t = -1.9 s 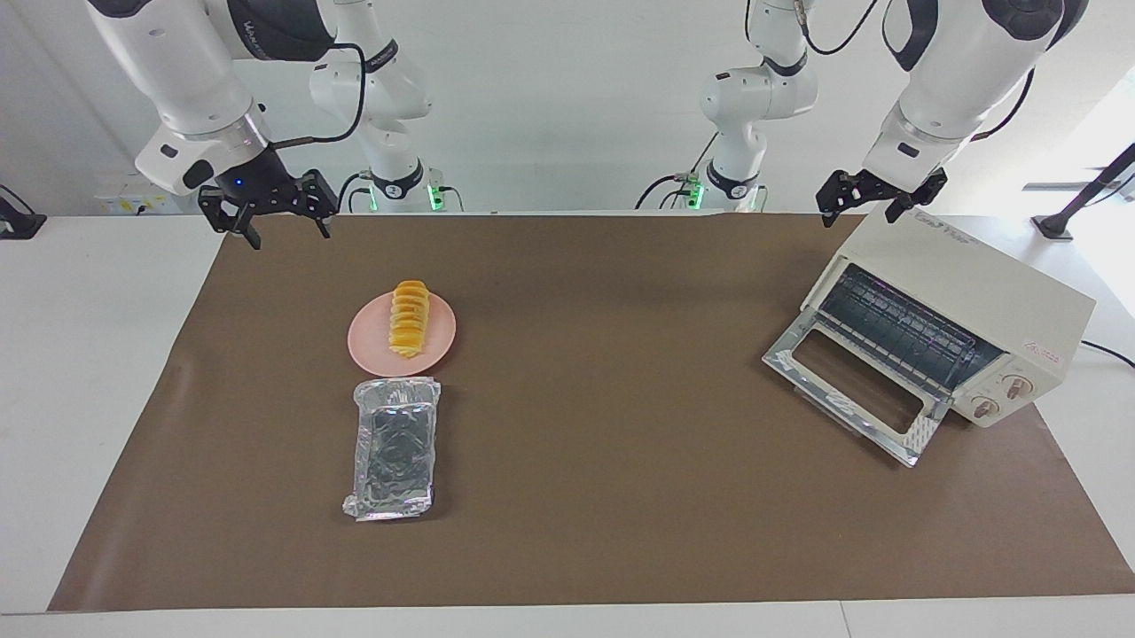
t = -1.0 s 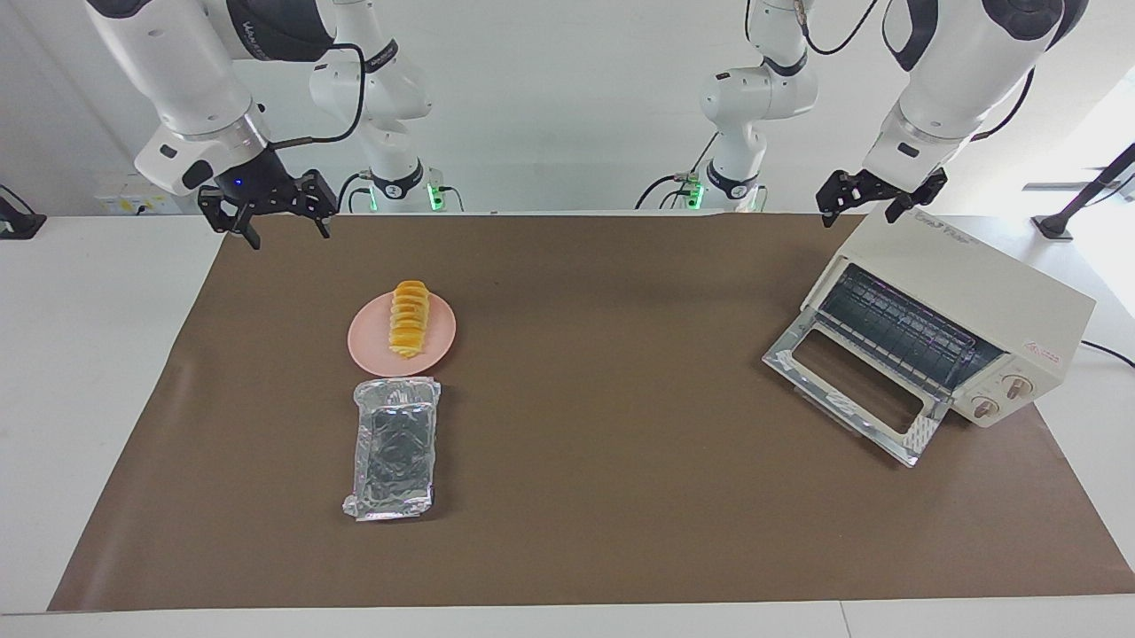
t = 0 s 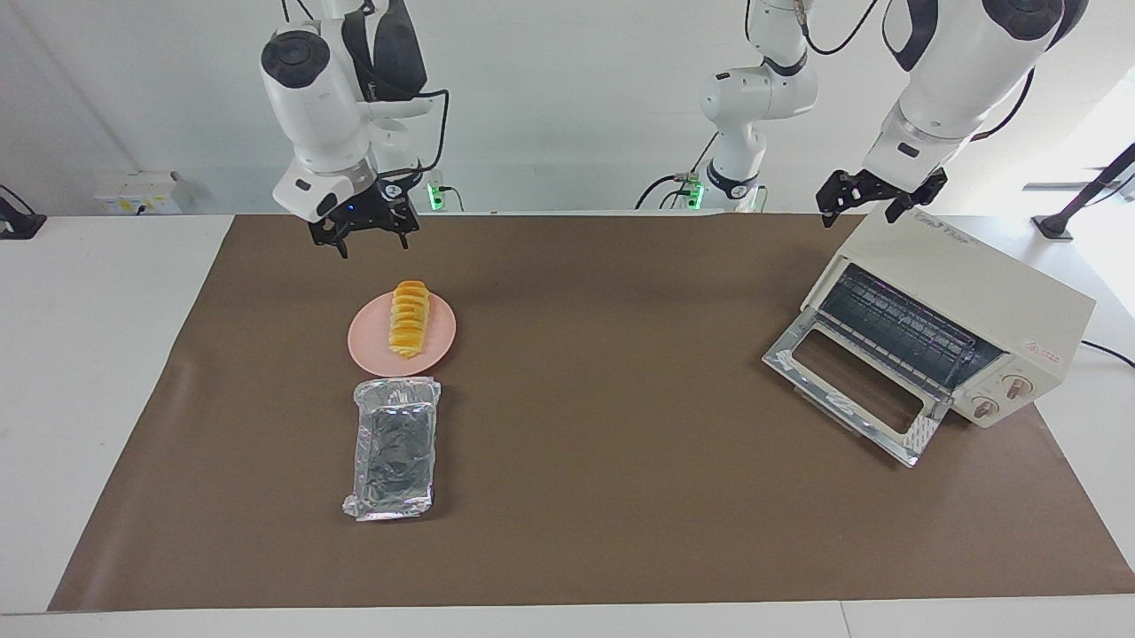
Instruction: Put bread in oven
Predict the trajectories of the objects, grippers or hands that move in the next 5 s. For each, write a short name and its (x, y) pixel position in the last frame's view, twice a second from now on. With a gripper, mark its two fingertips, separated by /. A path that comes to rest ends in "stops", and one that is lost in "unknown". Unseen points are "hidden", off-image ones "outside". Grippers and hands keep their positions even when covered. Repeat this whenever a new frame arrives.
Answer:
yellow ridged bread loaf: (408, 317) (408, 317) (408, 317) (410, 317) (400, 313) (382, 322) (378, 385) (390, 434) (401, 461) stops
robot's right gripper: (370, 263)/(422, 256) (387, 319)/(435, 311) (393, 338)/(440, 330) (404, 341)/(426, 337) (398, 337)/(402, 336) (374, 339)/(379, 338) (367, 405)/(371, 403) (389, 474)/(394, 472) (393, 483)/(400, 481) (350, 471)/(398, 456) (334, 480)/(369, 469)

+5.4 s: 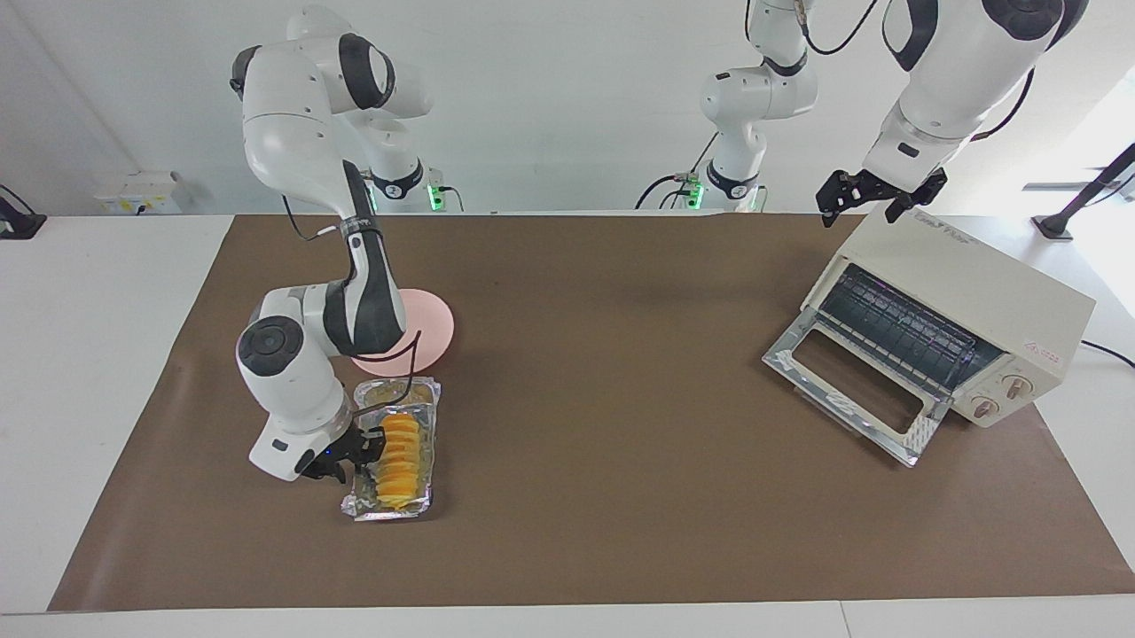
yellow ridged bread loaf: (401, 461) (394, 457) (476, 397) (561, 347) (628, 338) (617, 342) stops
aluminium foil tray: (394, 448) (390, 445) (473, 384) (560, 334) (630, 327) (619, 330) stops
robot's left gripper: (831, 222)/(889, 217) (831, 222)/(889, 217) (831, 222)/(889, 217) (831, 222)/(889, 217) (831, 222)/(889, 217) (831, 222)/(889, 217) (831, 222)/(889, 217) (814, 231)/(874, 226) (714, 266)/(770, 264) (671, 346)/(724, 338) (583, 331)/(634, 332)
robot's right gripper: (342, 478)/(365, 471) (357, 469)/(359, 469) (393, 421)/(394, 421) (556, 345)/(557, 344) (597, 352)/(598, 352) (584, 352)/(598, 349) (501, 331)/(554, 327) (359, 318)/(420, 305) (304, 246)/(368, 236) (279, 230)/(343, 223) (266, 233)/(331, 227)

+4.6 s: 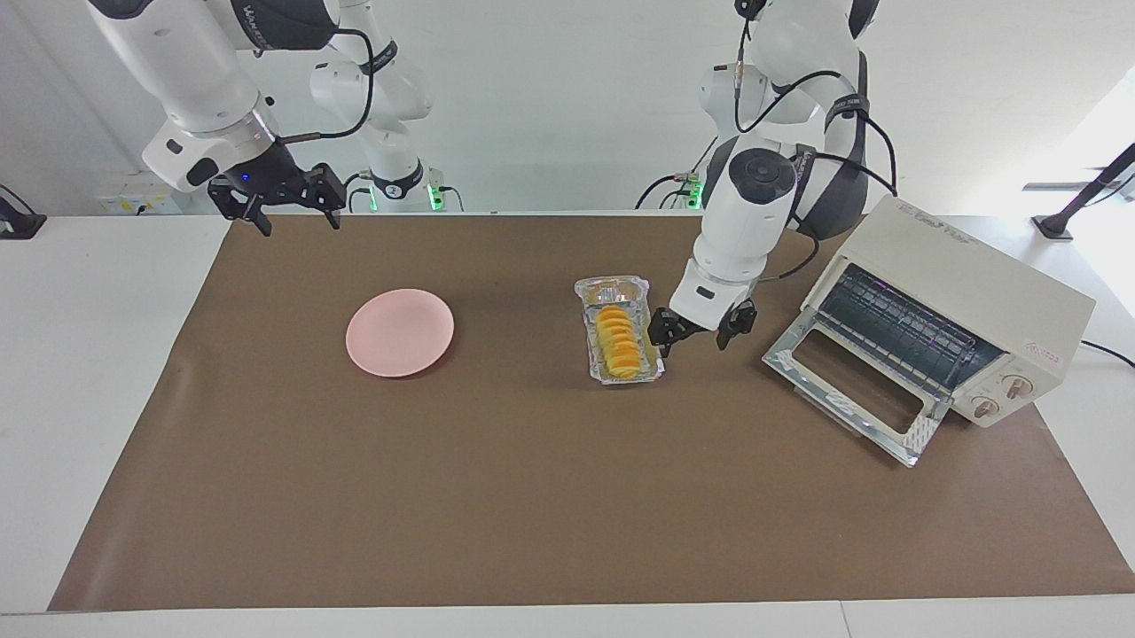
yellow ridged bread loaf: (617, 342) (617, 342) (617, 342) (622, 344) (670, 359) (806, 368) (890, 362) (899, 355) (909, 346) stops
aluminium foil tray: (619, 330) (619, 330) (619, 330) (624, 333) (673, 348) (804, 356) (887, 353) (895, 347) (905, 340) stops
robot's left gripper: (667, 356)/(719, 348) (563, 328)/(611, 330) (566, 335)/(595, 336) (579, 338)/(588, 338) (618, 348)/(618, 348) (784, 376)/(785, 375) (863, 377)/(864, 377) (868, 368)/(868, 367) (885, 358)/(885, 357) (891, 351)/(891, 350) (883, 352)/(889, 345)

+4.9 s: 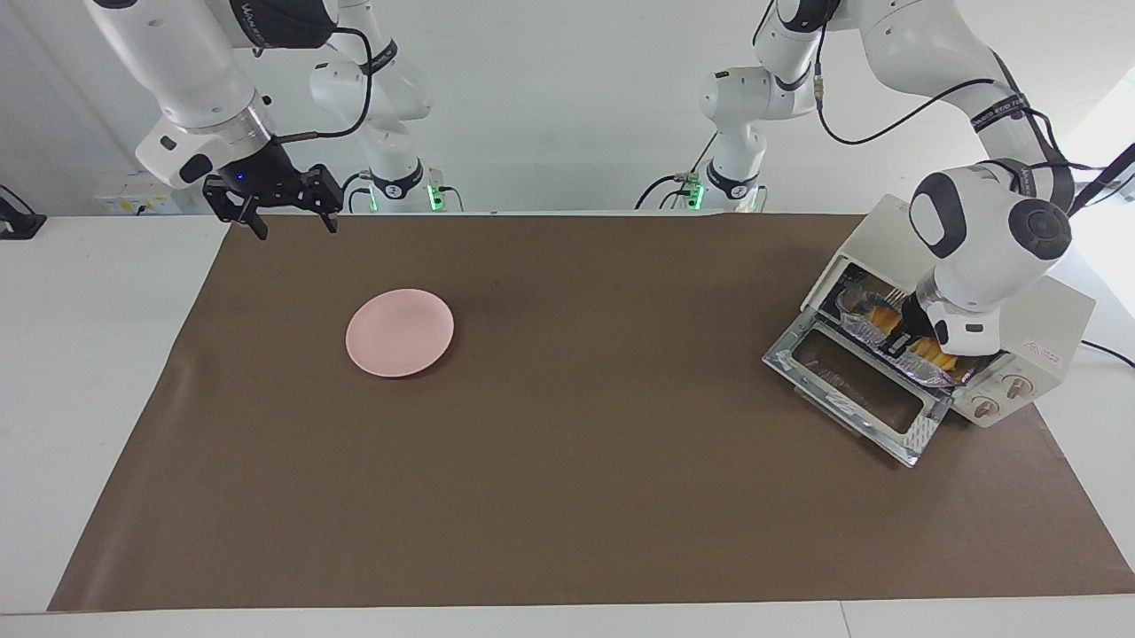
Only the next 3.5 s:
robot's left gripper: (886, 351)/(890, 346) (874, 366)/(901, 339) (901, 375)/(943, 347) (893, 310)/(951, 294) (846, 284)/(906, 278) (841, 260)/(900, 259) (857, 243)/(917, 241) (857, 248)/(917, 247)

